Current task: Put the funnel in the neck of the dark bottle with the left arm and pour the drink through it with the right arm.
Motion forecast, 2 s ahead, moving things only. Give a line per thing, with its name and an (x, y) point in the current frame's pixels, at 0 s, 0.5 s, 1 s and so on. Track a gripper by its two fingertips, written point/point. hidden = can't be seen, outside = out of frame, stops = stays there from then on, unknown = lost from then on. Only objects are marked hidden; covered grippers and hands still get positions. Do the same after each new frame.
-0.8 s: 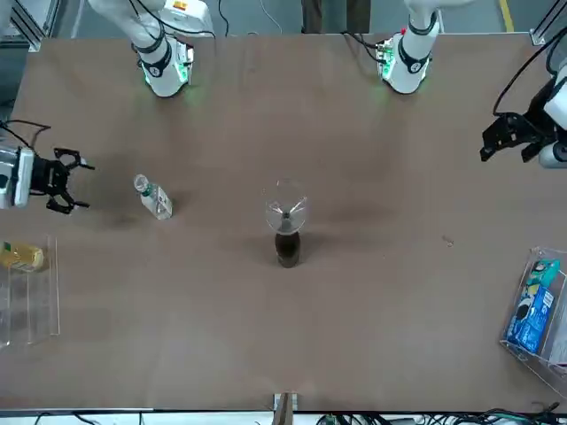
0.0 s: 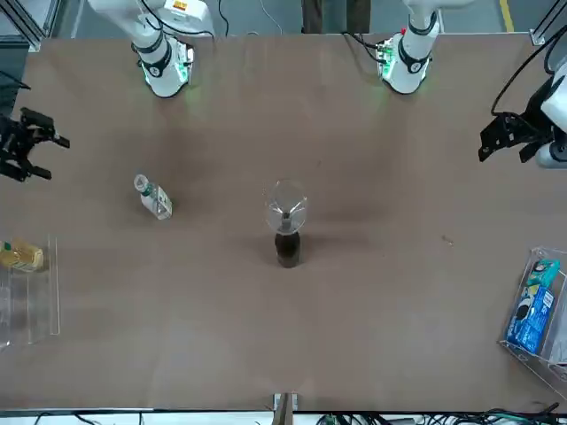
left gripper: (69, 146)/(51, 177) (75, 140)/(45, 152) (52, 139)/(18, 139) (52, 138)/(17, 136) (51, 137)/(16, 133)

